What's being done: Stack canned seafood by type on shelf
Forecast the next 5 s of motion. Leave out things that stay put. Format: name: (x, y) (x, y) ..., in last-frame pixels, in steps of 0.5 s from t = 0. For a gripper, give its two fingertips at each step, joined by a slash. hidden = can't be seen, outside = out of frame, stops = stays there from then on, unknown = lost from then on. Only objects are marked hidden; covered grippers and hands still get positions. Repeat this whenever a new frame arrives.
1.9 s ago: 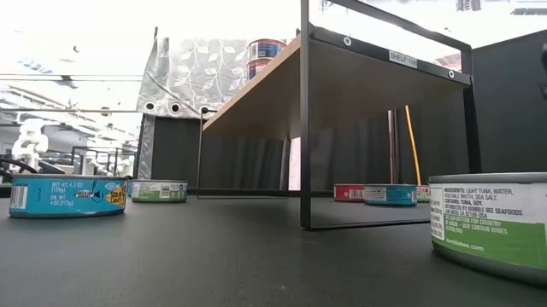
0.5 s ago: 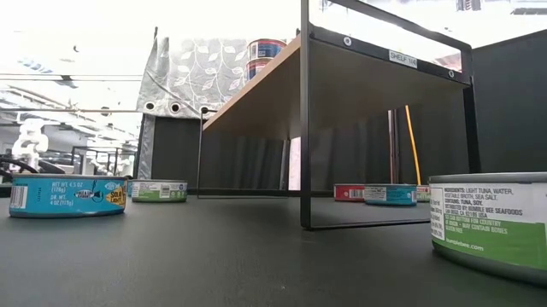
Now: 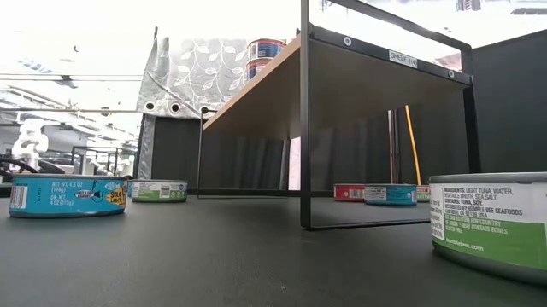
red seafood can: hidden hidden hidden (311, 8) (285, 38) hidden hidden hidden hidden hidden hidden
right gripper: outside outside outside (308, 4)/(315, 2) (272, 35)/(283, 36) (255, 58)/(269, 62) (266, 61)/(281, 65) (277, 64)/(293, 69) (311, 79)/(325, 79) (362, 147)/(371, 143) (366, 179)/(376, 179)

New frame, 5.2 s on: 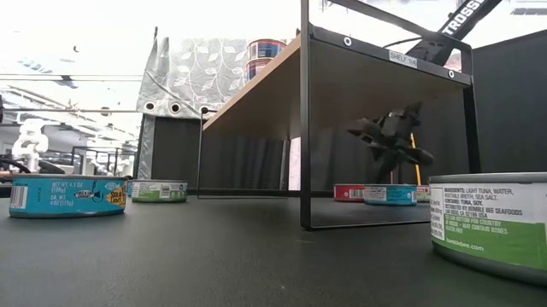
red seafood can: (355, 193) (355, 193) (361, 190) (383, 181) (376, 194) (380, 191) (397, 182) hidden hidden (419, 194) (419, 194)
right gripper: (362, 186)/(373, 187) (363, 191)/(378, 192) (363, 190)/(376, 190) (382, 176)/(392, 178) (389, 162)/(396, 162) (393, 189)/(405, 189) (426, 183)/(439, 183) (410, 175)/(417, 175) (406, 190)/(419, 190) (451, 182)/(468, 182) (435, 177)/(445, 177)

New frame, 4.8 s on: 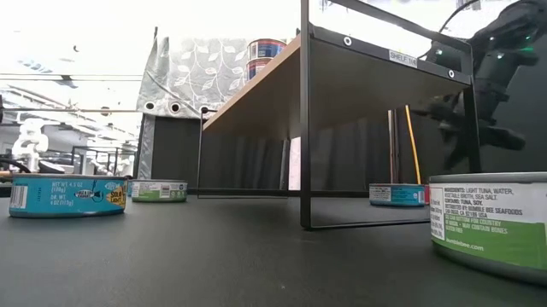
red seafood can: (419, 194) (419, 194) (453, 176) (430, 195) (434, 192) (454, 177) (439, 183) (416, 195) (415, 195) (415, 195) (443, 171)
light blue tuna can: (397, 195) (397, 195) (397, 195) (397, 195) (397, 195) (397, 195) (381, 195) (364, 194) stops
right gripper: (441, 167)/(449, 168) (426, 191)/(440, 189) (464, 182)/(483, 184) (464, 184)/(481, 185) (449, 190)/(468, 192) (464, 184)/(484, 186) (465, 177)/(481, 179) (455, 173)/(467, 176) (444, 180)/(456, 183) (432, 189)/(447, 190) (452, 185)/(470, 188)

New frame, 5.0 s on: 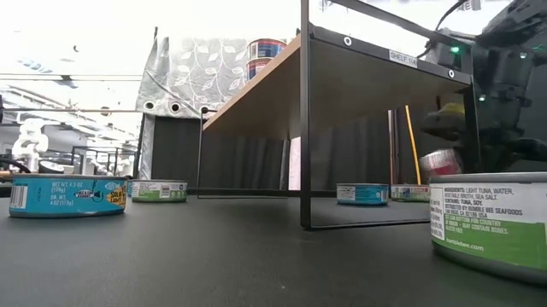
red seafood can: (443, 171) (450, 176) (450, 176) (450, 176) (450, 176) (450, 176) (465, 165) (392, 69) (335, 0) hidden hidden
right gripper: (452, 185)/(470, 188) (471, 179)/(496, 183) (476, 153)/(514, 155) (449, 152)/(488, 153) (422, 150)/(461, 151) (424, 165)/(460, 161) (444, 159)/(472, 157) outside outside outside outside

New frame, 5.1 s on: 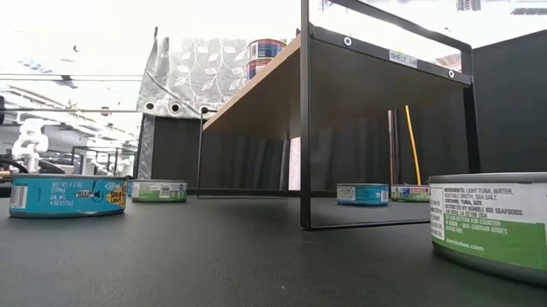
red seafood can: hidden hidden hidden hidden hidden (260, 37) (268, 47) (281, 65) (269, 68) (260, 64) (260, 64)
left gripper: outside outside outside outside outside (245, 39)/(258, 21) (254, 53)/(266, 35) (269, 75)/(280, 58) (252, 89)/(278, 62) (191, 50)/(219, 25) (214, 67)/(233, 52)

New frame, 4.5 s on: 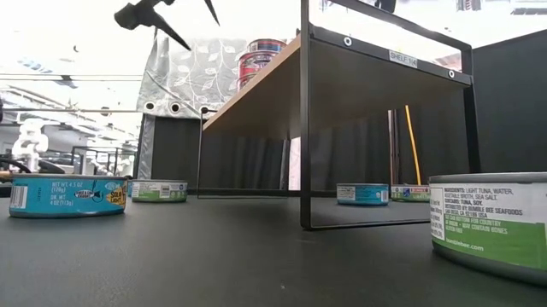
left gripper: (191, 50)/(219, 25) (214, 67)/(233, 52) (238, 83)/(247, 79) (247, 82)/(256, 75) (223, 67)/(230, 61) (202, 48)/(208, 43) (181, 43)/(185, 39) (171, 55)/(176, 51) (166, 54)/(172, 49) (160, 55)/(167, 51) (153, 57)/(160, 53)
right gripper: outside outside outside outside (358, 40)/(394, 58) (355, 54)/(381, 66) (369, 63)/(390, 77) (410, 85)/(431, 92) (414, 91)/(431, 95) (402, 119)/(416, 121) (388, 153)/(398, 154)

